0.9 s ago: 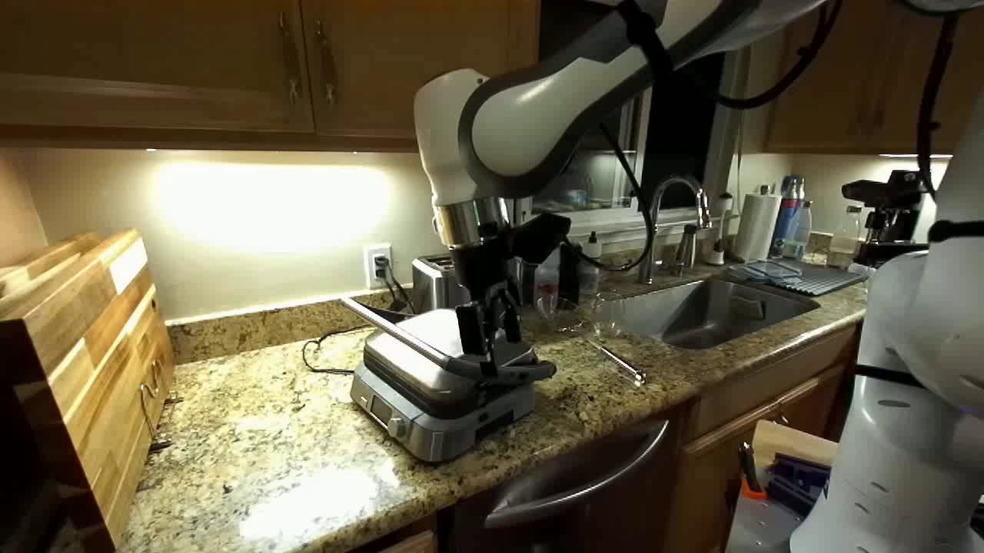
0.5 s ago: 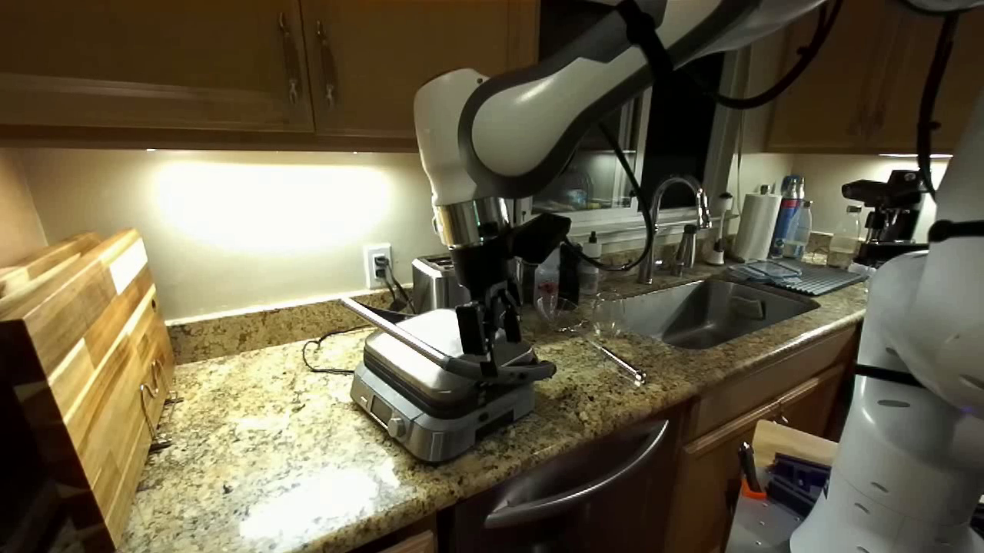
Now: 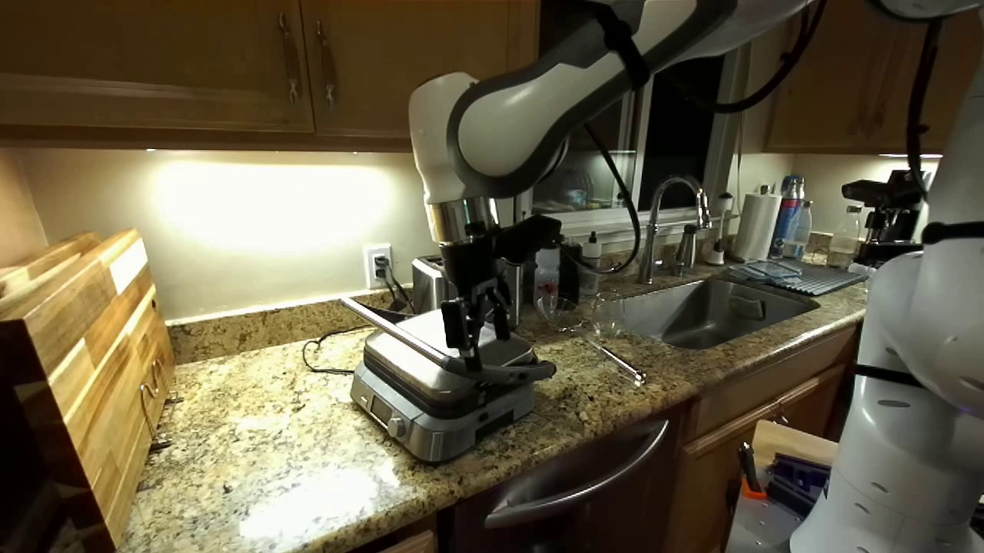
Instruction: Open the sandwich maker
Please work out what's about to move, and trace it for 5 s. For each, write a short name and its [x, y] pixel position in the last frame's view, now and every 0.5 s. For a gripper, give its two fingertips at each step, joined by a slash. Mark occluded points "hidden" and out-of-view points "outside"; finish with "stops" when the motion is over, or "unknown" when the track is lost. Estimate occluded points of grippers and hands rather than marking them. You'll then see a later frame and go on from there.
silver sandwich maker lid: [443, 353] [443, 353] [443, 353] [443, 353] [443, 353] [443, 353] [444, 353] [446, 348] [450, 336] [460, 315] [478, 292]
gripper: [503, 338]/[477, 367] [458, 323]/[419, 343] [424, 318]/[381, 335] [414, 322]/[373, 340] [405, 333]/[374, 346] [397, 337]/[386, 341] [398, 335]/[387, 339] [401, 328]/[390, 331] [409, 310]/[397, 312] [428, 278]/[417, 279] [477, 237]/[467, 237]

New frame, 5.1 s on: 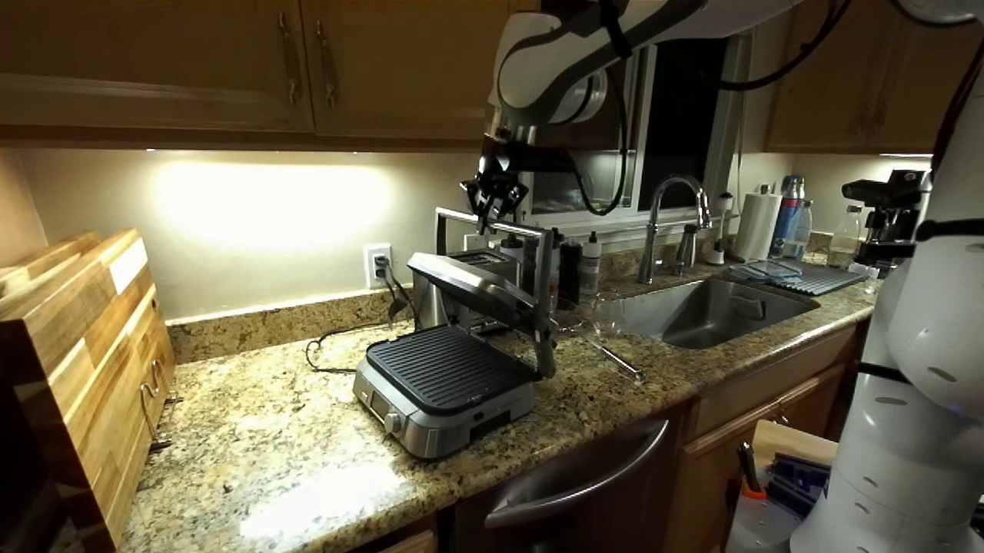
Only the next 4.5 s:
silver sandwich maker lid: [483, 286] [486, 284] [493, 284] [500, 283] [506, 283] [512, 285] stops
gripper: [491, 231]/[481, 232] [497, 230]/[488, 230] [498, 229]/[489, 230] [524, 229]/[516, 230] [539, 233]/[530, 235] [548, 239]/[540, 241] [554, 244]/[547, 246] [557, 246]/[549, 248] [559, 241]/[541, 245] [568, 224]/[535, 231]

